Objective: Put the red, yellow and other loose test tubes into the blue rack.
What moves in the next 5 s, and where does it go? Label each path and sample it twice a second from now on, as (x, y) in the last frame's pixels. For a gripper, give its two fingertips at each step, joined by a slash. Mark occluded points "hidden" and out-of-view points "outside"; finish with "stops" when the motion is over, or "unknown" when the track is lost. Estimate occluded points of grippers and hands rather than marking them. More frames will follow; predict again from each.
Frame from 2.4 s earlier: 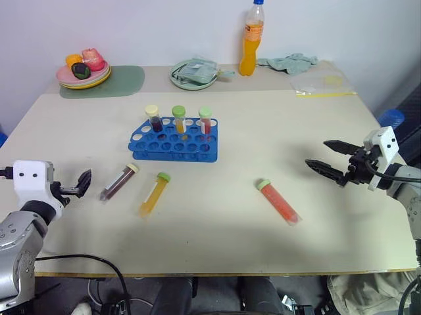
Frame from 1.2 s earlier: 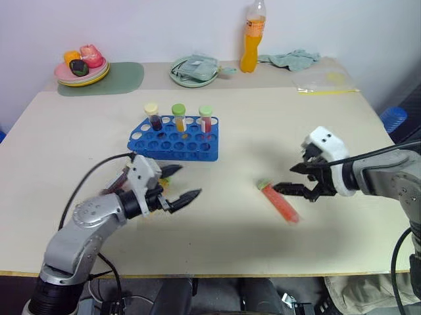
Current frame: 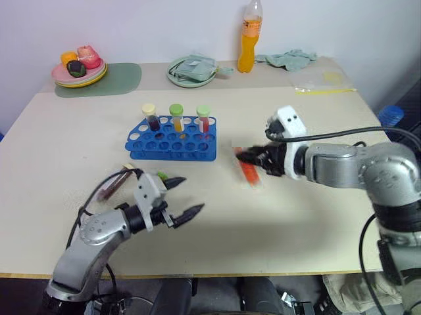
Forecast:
red test tube with light green cap: (245, 163) (201, 124) (193, 125) (193, 128) (192, 134) (197, 140) (196, 140) (196, 140) (194, 140) (202, 140) (201, 140)
yellow test tube with green cap: (152, 195) (147, 196) (146, 196) (146, 196) (146, 196) (146, 196) (146, 196) (148, 196) (133, 192) (149, 119) (162, 124)
left gripper: (187, 178)/(205, 203) (152, 160)/(174, 174) (146, 161)/(169, 174) (147, 164)/(170, 177) (150, 166)/(172, 180) (149, 170)/(171, 182) (146, 179)/(166, 190) (144, 188)/(159, 196) (129, 183)/(141, 189) (139, 113)/(157, 115) (153, 117)/(169, 119)
right gripper: (241, 153)/(236, 157) (205, 113)/(192, 119) (197, 114)/(184, 120) (198, 118)/(185, 124) (197, 121)/(182, 128) (205, 126)/(187, 144) (212, 147)/(200, 171) (214, 161)/(205, 190) (212, 163)/(203, 192) stops

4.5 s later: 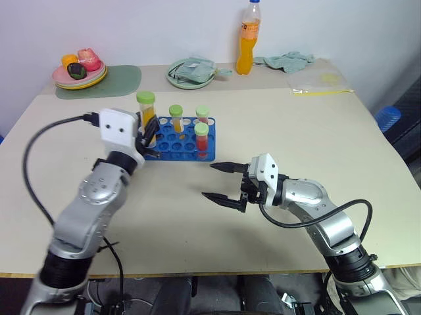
yellow test tube with green cap: (149, 119) (162, 124) (175, 128) (173, 136) (172, 140) (173, 140) (170, 140) (167, 141) (167, 141) (169, 141) (171, 140)
dark brown test tube with cream cap: (116, 183) (115, 183) (114, 183) (114, 183) (114, 183) (114, 183) (112, 184) (94, 180) (86, 150) (114, 140) (141, 130)
left gripper: (139, 113)/(157, 115) (153, 117)/(169, 119) (166, 122)/(181, 123) (158, 124)/(185, 126) (119, 107)/(156, 110) (92, 121)/(123, 146) (99, 166)/(117, 180) (87, 173)/(100, 181) (82, 143)/(95, 148) (108, 134)/(121, 136) (133, 125)/(147, 124)

